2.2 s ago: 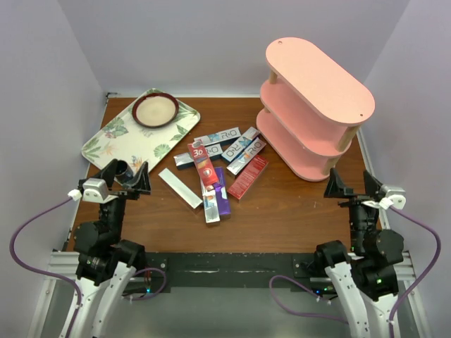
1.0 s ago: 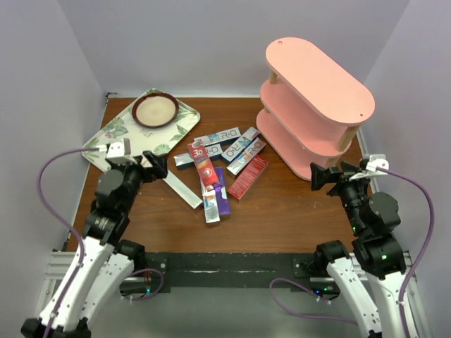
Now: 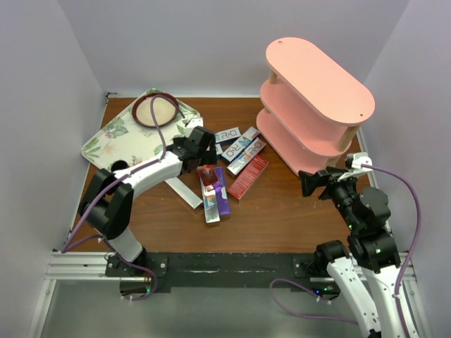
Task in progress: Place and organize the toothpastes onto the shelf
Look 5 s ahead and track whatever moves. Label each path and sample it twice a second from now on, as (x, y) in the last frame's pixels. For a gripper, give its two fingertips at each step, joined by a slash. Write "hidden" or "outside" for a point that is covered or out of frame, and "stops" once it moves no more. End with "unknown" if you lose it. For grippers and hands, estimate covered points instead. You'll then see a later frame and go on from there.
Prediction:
red toothpaste box with picture: (203, 164) (200, 166) (206, 153) (211, 142) (209, 143) (207, 140) (206, 138) (213, 136) (226, 123) (256, 77) (284, 48)
robot's left gripper: (186, 159)/(210, 157) (194, 162)/(205, 162) (202, 152)/(210, 153) (207, 138)/(215, 136) (204, 141)/(211, 138) (204, 140)/(210, 136) (198, 140)/(211, 131) (175, 131)/(191, 122) (179, 139)/(198, 137) (151, 140)/(177, 140) (148, 150)/(174, 150)
robot's right gripper: (300, 171)/(326, 166) (298, 172)/(324, 167) (293, 173)/(318, 167) (253, 178)/(271, 167) (219, 177)/(237, 163) (205, 168)/(224, 158) (210, 164)/(220, 160) (218, 160)/(228, 156) (228, 147)/(239, 143) (252, 100)/(266, 100) (272, 70)/(286, 72)

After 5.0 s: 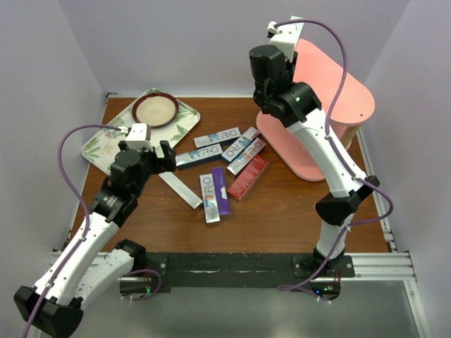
robot's left gripper: (148, 150)/(174, 151) (149, 150)/(175, 151) (150, 151)/(175, 151) (150, 151)/(175, 151) (149, 151)/(175, 151) (149, 151)/(175, 151) (149, 151)/(175, 152) (149, 151)/(175, 152) (149, 151)/(175, 151) (149, 151)/(175, 152) (145, 163)/(171, 159)
robot's right gripper: (273, 70)/(287, 71) (279, 71)/(291, 73) (269, 69)/(289, 74) (261, 66)/(282, 71) (255, 62)/(276, 66) (250, 69)/(277, 71) (225, 74)/(251, 65) (213, 87)/(236, 76) (220, 78)/(245, 68) (225, 71)/(250, 62) (216, 94)/(238, 78)

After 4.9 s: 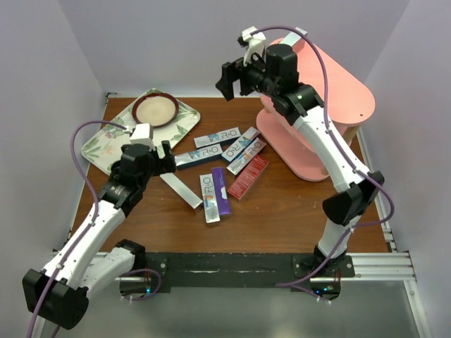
red toothpaste box with silver side: (180, 189) (180, 189) (180, 189) (180, 189) (180, 190) (180, 191) (183, 182) (187, 170) (188, 169) (195, 164) (215, 152)
robot's left gripper: (147, 159)/(173, 156) (147, 174)/(171, 167) (160, 189)/(183, 182) (165, 189)/(184, 182) (170, 188)/(184, 182) (171, 190)/(180, 186) (175, 173)/(184, 169) (180, 163)/(187, 158) (181, 162)/(188, 156) (183, 161)/(189, 155) (167, 153)/(185, 144)
robot's right gripper: (217, 85)/(239, 71) (219, 148)/(236, 130) (229, 181)/(245, 165) (229, 187)/(245, 171) (229, 194)/(244, 178) (225, 198)/(239, 182) (213, 201)/(227, 186) (198, 197)/(214, 183) (193, 199)/(208, 189) (194, 194)/(204, 187) (207, 192)/(218, 185)

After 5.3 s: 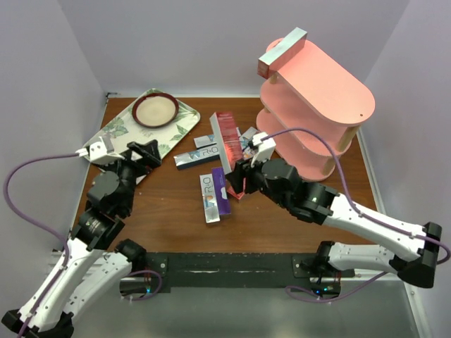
red toothpaste box with silver side: (228, 144) (286, 103) (304, 65) (311, 64) (306, 71) (303, 68) (297, 68) (294, 68) (293, 68) (259, 126) (210, 161)
robot's left gripper: (131, 149)/(155, 140) (119, 157)/(146, 147) (117, 157)/(144, 147) (116, 157)/(143, 147) (117, 157)/(144, 148) (117, 157)/(144, 148) (117, 157)/(143, 148) (117, 157)/(144, 148) (118, 157)/(145, 148) (118, 157)/(144, 148) (141, 153)/(167, 149)
robot's right gripper: (228, 174)/(242, 168) (273, 137)/(292, 135) (287, 98)/(306, 99) (291, 93)/(306, 98) (285, 91)/(295, 100) (285, 81)/(292, 93) (284, 83)/(288, 95) (286, 78)/(289, 92) (287, 77)/(290, 93) (290, 81)/(293, 97) (270, 112)/(288, 121)

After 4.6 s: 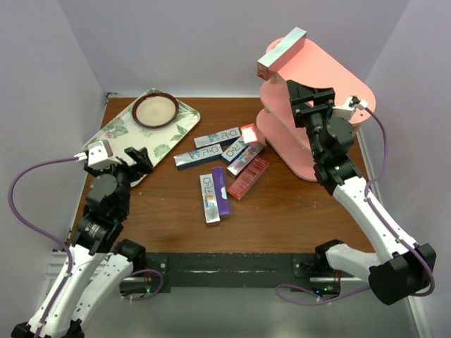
red toothpaste box with silver side: (253, 137) (202, 165) (195, 163) (195, 163) (196, 163) (196, 163) (195, 164) (194, 166) (193, 160) stops
robot's left gripper: (118, 157)/(144, 148) (147, 154)/(172, 151) (170, 162)/(194, 162) (165, 183)/(182, 166) (175, 173)/(186, 154) (179, 169)/(187, 157) (183, 162)/(190, 152) (179, 163)/(186, 155) (178, 153)/(186, 146) (177, 149)/(186, 142) (179, 147)/(187, 140)
robot's right gripper: (290, 81)/(293, 98) (266, 119)/(285, 126) (259, 163)/(280, 161) (259, 171)/(278, 167) (256, 172)/(274, 166) (255, 172)/(273, 166) (255, 173)/(272, 166) (248, 179)/(265, 170) (225, 193)/(240, 174) (197, 189)/(212, 168) (196, 175)/(208, 162)

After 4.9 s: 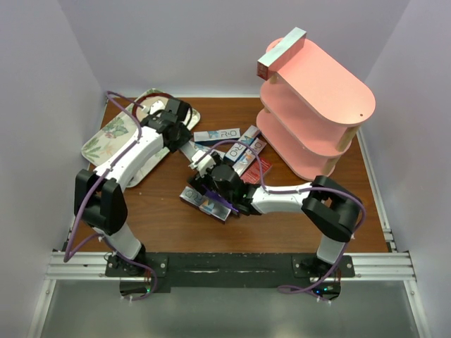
red toothpaste box with silver side: (195, 158) (196, 157) (196, 155) (206, 150) (248, 120) (298, 77) (303, 67) hidden (302, 73) stops
robot's left gripper: (178, 146)/(187, 140) (179, 145)/(187, 138) (171, 144)/(191, 129) (137, 132)/(161, 121) (119, 144)/(146, 135) stops
robot's right gripper: (194, 177)/(209, 161) (199, 170)/(207, 162) (202, 172)/(210, 164) (215, 171)/(223, 163) (253, 143)/(265, 137) (293, 105)/(309, 103) (291, 79)/(305, 80) (295, 82)/(308, 85) (288, 78)/(308, 83) (285, 79)/(306, 85) (281, 75)/(302, 81)

